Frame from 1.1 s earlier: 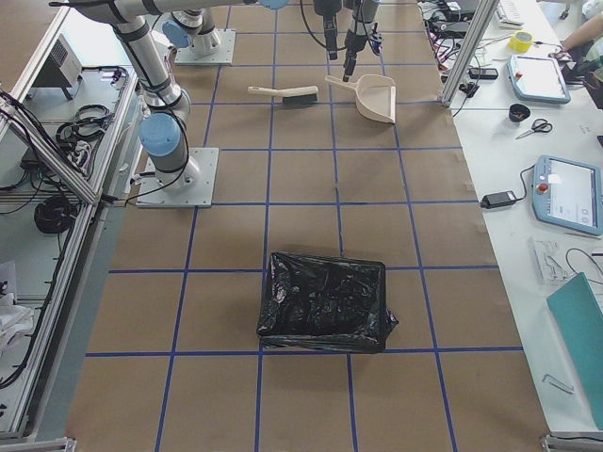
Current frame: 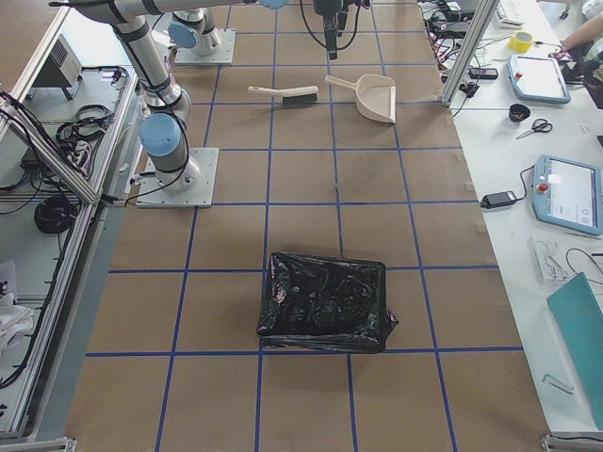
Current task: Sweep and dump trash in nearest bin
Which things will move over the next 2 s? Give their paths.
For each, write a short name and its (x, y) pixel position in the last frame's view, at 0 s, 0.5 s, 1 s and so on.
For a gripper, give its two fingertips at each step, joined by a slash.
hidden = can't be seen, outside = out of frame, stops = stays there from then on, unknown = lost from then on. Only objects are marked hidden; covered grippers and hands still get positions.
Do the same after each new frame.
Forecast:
robot's left gripper: (339, 24)/(337, 39) outside/(322, 9) outside outside outside

